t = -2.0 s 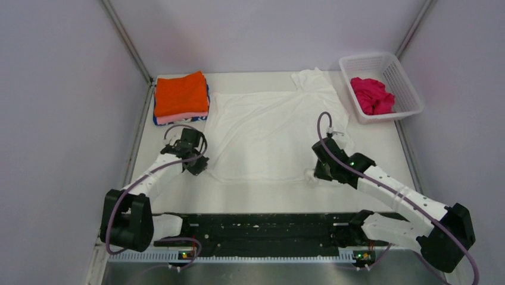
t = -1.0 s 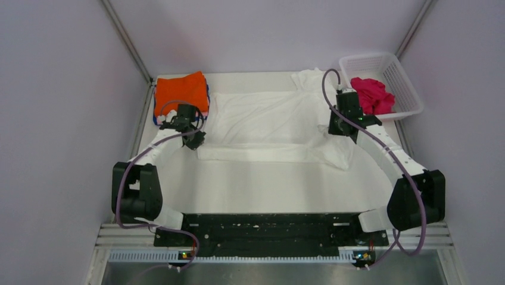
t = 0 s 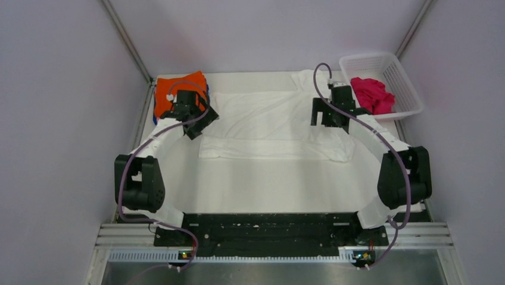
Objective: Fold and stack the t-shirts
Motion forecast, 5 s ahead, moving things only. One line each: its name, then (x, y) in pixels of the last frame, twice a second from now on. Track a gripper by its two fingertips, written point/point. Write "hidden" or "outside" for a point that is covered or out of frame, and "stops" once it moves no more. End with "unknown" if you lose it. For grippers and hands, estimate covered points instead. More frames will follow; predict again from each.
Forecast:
white t-shirt with blue and brown print: (279, 123) (279, 122) (279, 121) (279, 121) (278, 122) (278, 134) (278, 153) (279, 157) stops
robot's left gripper: (201, 132)/(217, 118) (212, 147)/(227, 135) (211, 146)/(226, 134) (211, 146)/(226, 135) (209, 147)/(225, 136) (209, 169)/(226, 158) (203, 193)/(220, 180) (194, 165)/(213, 152) (195, 133)/(208, 124) (197, 130)/(207, 124) (197, 129)/(206, 124)
robot's right gripper: (313, 121)/(334, 122) (304, 128)/(322, 132) (317, 104)/(337, 106) (311, 134)/(331, 138) (319, 143)/(339, 149) (325, 165)/(346, 173) (331, 175)/(350, 188) (327, 150)/(348, 160) (322, 129)/(342, 137) (327, 127)/(348, 135) (326, 128)/(347, 136)

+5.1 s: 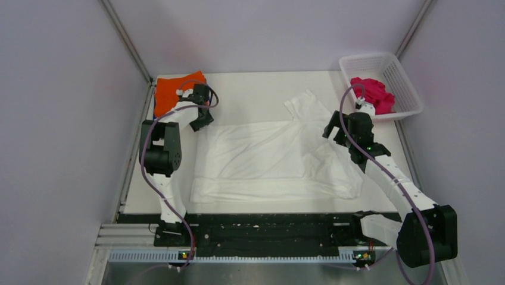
white t-shirt with blue and brown print: (279, 157) (279, 157) (279, 157) (279, 157) (279, 157) (279, 157) (279, 158) (279, 158) (277, 164) (276, 169) (275, 173)
robot's left gripper: (197, 129)/(206, 124) (199, 128)/(207, 123) (204, 129)/(204, 129) (206, 129)/(206, 129) (207, 130)/(207, 130) (207, 133)/(207, 133) (206, 133)/(206, 133) (206, 131)/(206, 131) (204, 138)/(204, 138) (201, 147)/(201, 147) (199, 146)/(199, 146)
robot's right gripper: (326, 128)/(347, 136) (327, 128)/(348, 135) (327, 128)/(348, 135) (314, 108)/(334, 112) (294, 87)/(311, 88) (297, 94)/(309, 94) (310, 101)/(310, 101) (321, 102)/(321, 102) (327, 118)/(327, 118) (330, 141)/(330, 141) (332, 156)/(332, 156)

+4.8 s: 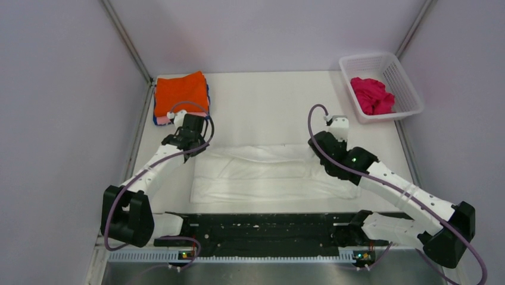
white t-shirt with blue and brown print: (275, 172) (275, 173) (275, 174) (274, 170) (270, 156) (276, 141) (278, 135) stops
robot's left gripper: (200, 146)/(200, 146) (200, 161)/(200, 161) (188, 160)/(207, 146) (207, 171)/(225, 161) (199, 171)/(216, 159) (223, 179)/(241, 170) (264, 193)/(284, 191) (239, 179)/(260, 177) (236, 200)/(250, 197) (244, 200)/(247, 199) (246, 200)/(246, 200)
robot's right gripper: (331, 152)/(331, 152) (329, 167)/(329, 167) (305, 188)/(329, 186) (309, 173)/(331, 180) (315, 133)/(332, 144) (299, 98)/(315, 107) (272, 84)/(288, 87) (276, 83)/(295, 83) (287, 175)/(305, 174) (285, 202)/(298, 202) (292, 204)/(292, 204)

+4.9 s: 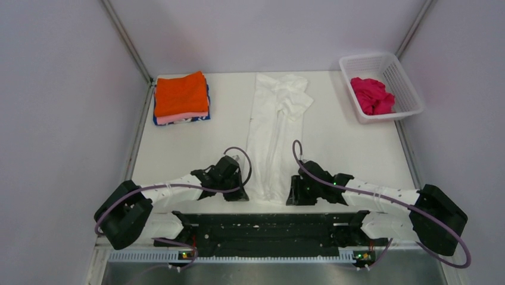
white t-shirt with blue and brown print: (278, 135) (277, 139) (279, 132) (279, 123) (279, 121) (279, 120) (279, 120) (279, 120) (278, 124) (271, 139) (266, 157)
robot's left gripper: (247, 198)/(247, 198) (245, 207)/(245, 207) (253, 180)/(253, 180) (259, 134)/(259, 134) (259, 122)/(259, 122) (248, 113)/(267, 109) (236, 155)/(252, 150) (249, 155)/(250, 155) (250, 155)/(250, 155) (242, 159)/(242, 159) (238, 155)/(238, 155)
robot's right gripper: (288, 203)/(294, 203) (295, 209)/(295, 209) (292, 187)/(292, 187) (299, 149)/(299, 149) (299, 137)/(299, 137) (295, 119)/(310, 127) (293, 150)/(310, 156) (297, 165)/(304, 168) (297, 163)/(297, 163) stops

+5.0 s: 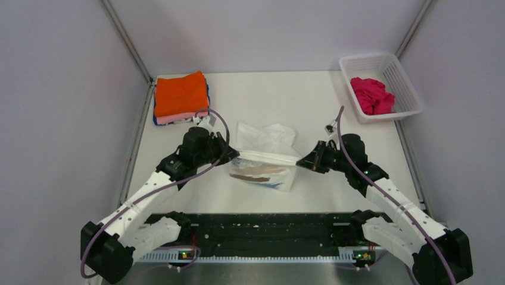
white t-shirt with blue and brown print: (266, 157) (264, 153) (265, 148) (265, 146) (265, 146) (268, 147) (269, 147) (268, 147) stops
robot's left gripper: (237, 152)/(237, 152) (233, 133)/(233, 133) (237, 122)/(240, 121) (231, 123)/(247, 115) (246, 121)/(260, 113) (243, 128)/(256, 120) (233, 132)/(249, 124) (231, 145)/(247, 137) (231, 147)/(247, 139) stops
robot's right gripper: (298, 162)/(298, 162) (295, 137)/(295, 137) (294, 130)/(294, 130) (290, 116)/(304, 123) (271, 128)/(283, 131) (273, 131)/(286, 136) (287, 131)/(306, 134) (285, 150)/(301, 151) (282, 147)/(282, 147) (286, 151)/(286, 151) (286, 148)/(293, 152)

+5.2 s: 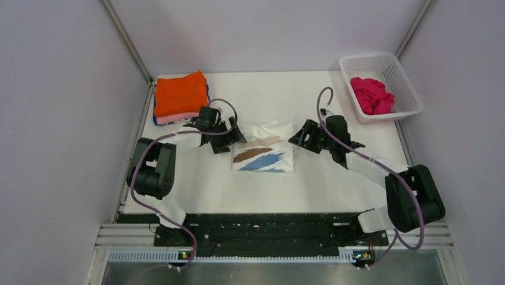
white t-shirt with blue and brown print: (264, 147) (264, 147) (264, 145) (263, 143) (236, 126) (214, 106) (199, 89) (187, 78) (179, 75) (183, 76) (184, 76)
robot's left gripper: (229, 149)/(245, 141) (233, 146)/(247, 138) (240, 143)/(250, 138) (244, 137)/(244, 137) (215, 108)/(215, 108) (199, 90)/(199, 90) (191, 69)/(191, 69) (177, 57)/(177, 57) (170, 56)/(170, 56) (178, 56)/(178, 56) (160, 77)/(160, 77)
robot's right gripper: (290, 140)/(300, 144) (284, 140)/(291, 142) (284, 141)/(289, 143) (285, 130)/(301, 133) (296, 129)/(314, 133) (298, 128)/(316, 132) (298, 129)/(316, 134) (298, 130)/(317, 135) stops

